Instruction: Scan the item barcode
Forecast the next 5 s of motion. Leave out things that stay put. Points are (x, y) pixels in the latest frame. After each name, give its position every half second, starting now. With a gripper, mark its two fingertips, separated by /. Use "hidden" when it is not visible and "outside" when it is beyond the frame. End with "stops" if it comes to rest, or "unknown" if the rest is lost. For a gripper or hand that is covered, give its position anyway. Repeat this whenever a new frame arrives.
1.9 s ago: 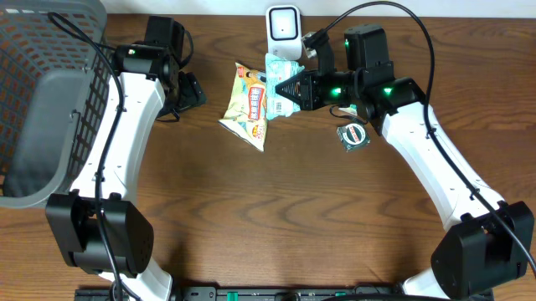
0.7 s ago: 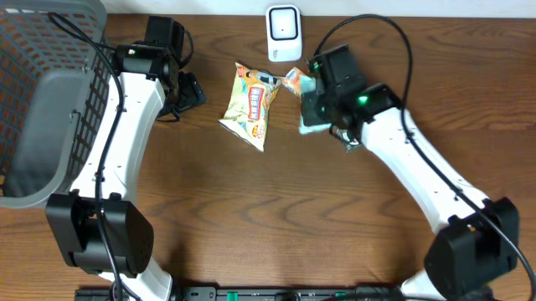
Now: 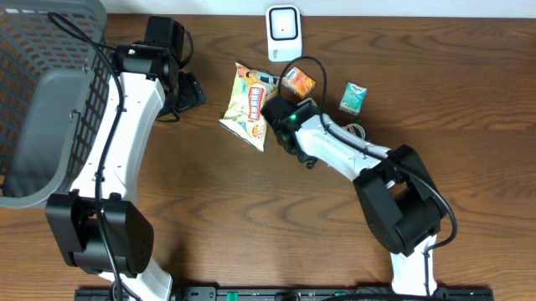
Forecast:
light teal wipes pouch: hidden hidden (328, 150) (328, 150) (328, 150) (324, 143) hidden (307, 149) (310, 150) (333, 135) (330, 148)
robot's right gripper: (326, 143)/(331, 141) (298, 161)/(314, 149) (294, 156)/(313, 144) (321, 139)/(345, 134) (314, 148)/(333, 148) (320, 144)/(320, 144) (330, 133)/(330, 133) (303, 165)/(313, 160) (310, 159)/(310, 159) (341, 144)/(341, 144) (290, 167)/(318, 145)

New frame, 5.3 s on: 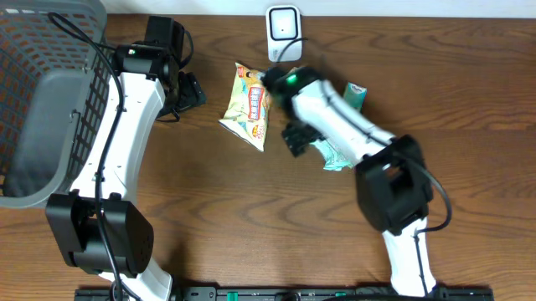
light teal wipes pouch: (331, 152) (331, 152) (330, 153) (328, 153) (313, 154) (306, 155) (303, 151) (301, 148) (301, 149) (301, 147) (297, 117)
robot's right gripper: (307, 150)/(340, 132) (323, 145)/(360, 138) (320, 153)/(341, 148) (332, 153)/(332, 153) (316, 151)/(316, 151) (305, 152)/(309, 151) (308, 155)/(308, 155) (303, 129)/(303, 129) (299, 154)/(314, 149) (305, 151)/(305, 151) (293, 94)/(294, 93)

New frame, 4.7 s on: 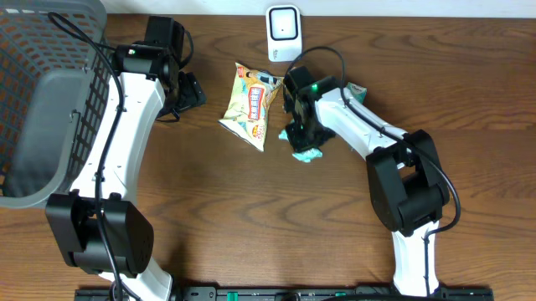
light teal wipes pouch: (301, 145) (295, 99) (288, 54) (281, 8) (292, 7) (441, 38) hidden (500, 78) stops
robot's right gripper: (303, 145)/(304, 144) (285, 60)/(287, 59) outside (285, 18)/(287, 18) (300, 18)/(302, 18) (453, 46)/(456, 46) (462, 73)/(502, 80) (357, 83)/(385, 93) (322, 89)/(356, 95) (321, 89)/(345, 91) (331, 80)/(354, 82)

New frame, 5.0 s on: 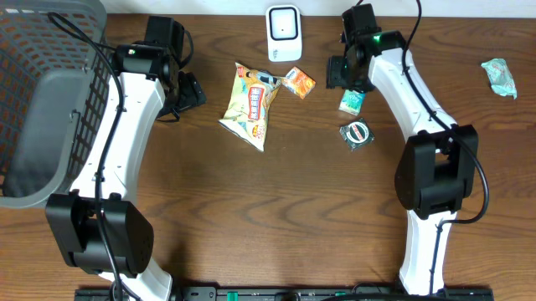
small teal tissue pack: (353, 99) (353, 100) (344, 115) (303, 133) (304, 149) (310, 152) (313, 152) (313, 152) (313, 152) (311, 143) (305, 120)
robot's right gripper: (331, 80)/(354, 82) (337, 96)/(355, 98) (340, 112)/(340, 112) (300, 126)/(300, 126) (305, 149)/(313, 152) (318, 133)/(337, 135) (311, 139)/(345, 139) (311, 143)/(328, 142) (314, 152)/(318, 152) (304, 153)/(304, 153) (309, 119)/(309, 119)

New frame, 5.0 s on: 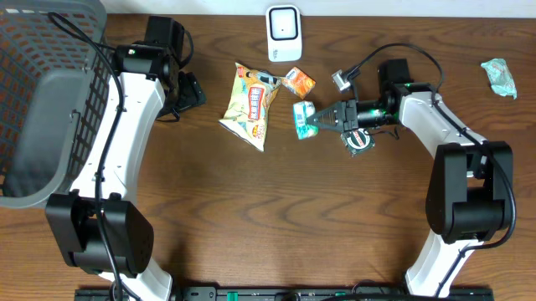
small teal tissue pack: (305, 120) (306, 111) (301, 114) hidden hidden hidden (333, 12) hidden hidden (472, 82) (472, 82)
robot's right gripper: (309, 119)/(309, 119) (310, 111)/(310, 111) (304, 114)/(304, 114) (294, 140)/(294, 140) (305, 26)/(305, 26) (294, 3)/(294, 3) (310, 13)/(310, 13) (468, 69)/(482, 64) (425, 83)/(464, 84) (329, 43)/(355, 39) (300, 78)/(312, 74)

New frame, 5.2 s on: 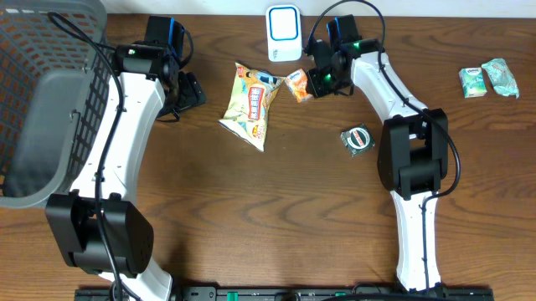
small orange pack: (299, 85) (303, 101) (306, 116) (310, 131) (312, 118) (313, 105) (313, 123) (312, 140) (304, 134) (301, 109) (318, 82)
robot's right gripper: (309, 90)/(312, 89) (316, 123)/(325, 121) (311, 125)/(324, 121) (311, 133)/(311, 133) (299, 94)/(299, 94) (312, 109)/(312, 109) (313, 141)/(321, 139) (315, 142)/(326, 138) (317, 133)/(317, 133) (308, 107)/(308, 107) (314, 87)/(314, 87)

